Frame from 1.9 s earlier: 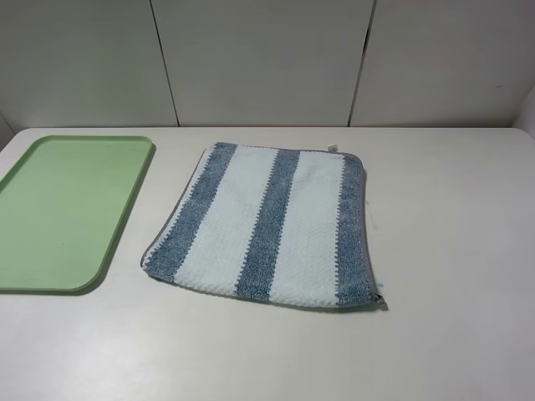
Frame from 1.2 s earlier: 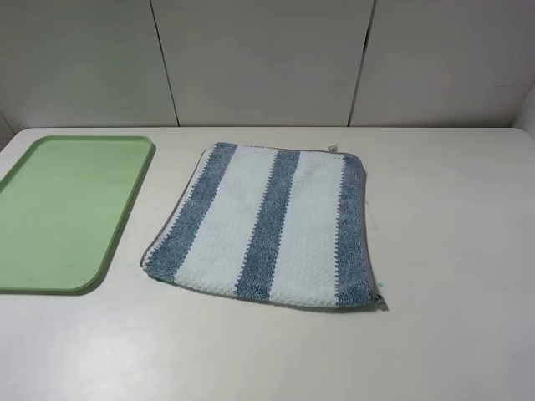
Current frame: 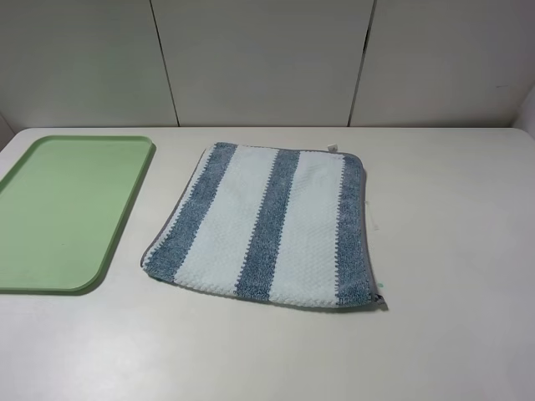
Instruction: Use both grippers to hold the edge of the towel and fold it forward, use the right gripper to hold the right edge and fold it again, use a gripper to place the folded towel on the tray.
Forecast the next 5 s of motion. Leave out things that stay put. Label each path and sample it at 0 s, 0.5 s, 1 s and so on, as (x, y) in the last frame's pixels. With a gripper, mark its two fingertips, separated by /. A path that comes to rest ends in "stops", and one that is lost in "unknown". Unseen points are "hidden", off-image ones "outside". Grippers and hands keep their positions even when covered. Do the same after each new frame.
left gripper: outside outside outside outside outside outside outside outside (116, 157)/(88, 269) (142, 169)/(108, 269) (167, 192)/(131, 280)
right gripper: outside outside outside outside (500, 260)/(533, 174) (465, 282)/(500, 190) (450, 290)/(465, 197) (441, 290)/(447, 201) (431, 291)/(429, 206) (420, 291)/(418, 209) (417, 291)/(415, 210)

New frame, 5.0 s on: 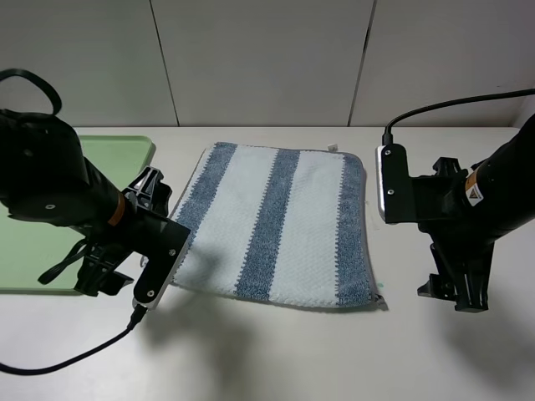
left gripper: (169, 194)/(133, 281) (179, 211)/(140, 292) (186, 219)/(145, 295) (189, 220)/(149, 292) (193, 218)/(155, 290) (197, 217)/(161, 288) stops
right gripper: (417, 292)/(415, 211) (418, 296)/(415, 215) (417, 296)/(415, 215) (414, 294)/(412, 214) (405, 292)/(405, 213) (397, 290)/(398, 213) (385, 294)/(386, 219) (373, 297)/(376, 224) (366, 297)/(370, 224) (358, 303)/(362, 230) (350, 315)/(351, 239)

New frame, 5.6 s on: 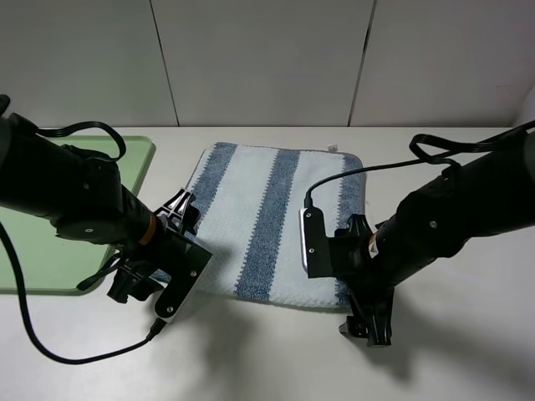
left gripper: (198, 216)/(162, 287) (186, 236)/(165, 278) (174, 255)/(167, 269) (171, 260)/(168, 267) (171, 260)/(168, 267) (172, 260)/(169, 268) (169, 253)/(166, 261) (155, 237)/(153, 245) (141, 235)/(138, 243) (139, 251)/(136, 259) (144, 241)/(140, 250)
right gripper: (339, 329)/(338, 251) (338, 329)/(337, 252) (336, 329)/(335, 252) (334, 311)/(333, 278) (332, 295)/(331, 285) (337, 293)/(335, 285) (349, 294)/(347, 285) (352, 288)/(351, 280) (353, 287)/(353, 278) (374, 277)/(376, 266) (380, 263)/(383, 249)

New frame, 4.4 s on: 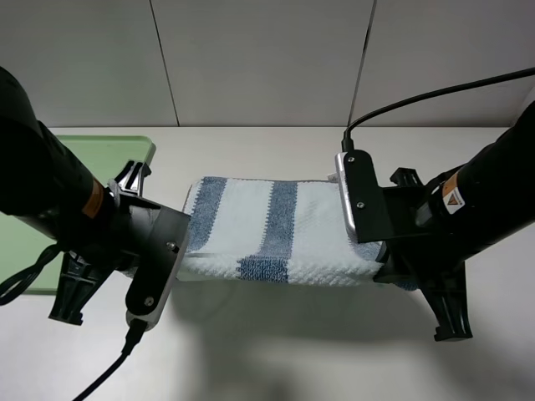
blue and white striped towel: (271, 234) (272, 232) (274, 229) (271, 231) (268, 233) (268, 234) (274, 229) (273, 227) stops
left gripper: (139, 251)/(135, 260) (143, 243)/(139, 252) (150, 221)/(148, 230) (161, 206)/(158, 214) (164, 203)/(162, 212) (168, 198)/(166, 207) (180, 188)/(178, 196) (184, 182)/(182, 190) (181, 171)/(180, 180) (183, 177)/(182, 186) (185, 183)/(184, 194)
right gripper: (374, 278)/(375, 268) (378, 265)/(382, 252) (389, 242)/(393, 227) (383, 228)/(388, 214) (370, 220)/(373, 208) (357, 200)/(359, 190) (359, 192)/(361, 181) (356, 196)/(357, 185) (350, 196)/(352, 186) stops

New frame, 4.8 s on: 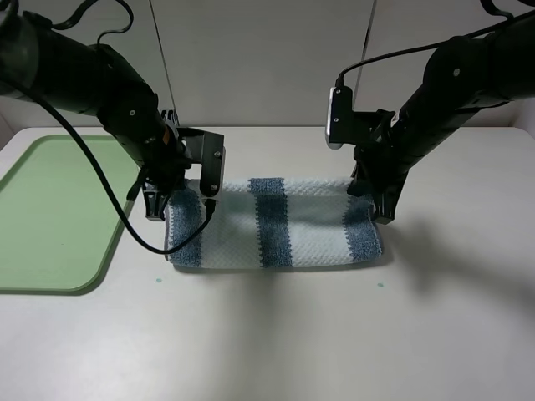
left gripper: (184, 183)/(183, 191) (187, 182)/(185, 198) (190, 182)/(187, 204) (191, 181)/(189, 208) (182, 169)/(184, 195) (139, 138)/(147, 161) (61, 99)/(78, 124) outside outside outside outside
right gripper: (348, 192)/(350, 183) (349, 194)/(352, 182) (351, 197)/(354, 180) (347, 201)/(355, 175) (345, 200)/(355, 172) stops

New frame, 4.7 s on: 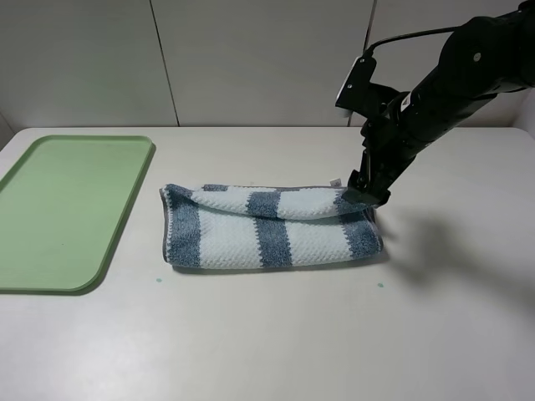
right gripper: (343, 197)/(354, 170) (342, 197)/(353, 170) (342, 197)/(353, 170) (339, 197)/(351, 169) (331, 196)/(344, 169) (328, 209)/(341, 181) (323, 220)/(337, 191) (321, 214)/(334, 186) (322, 182)/(335, 156) (338, 190)/(368, 162) (339, 200)/(389, 192)

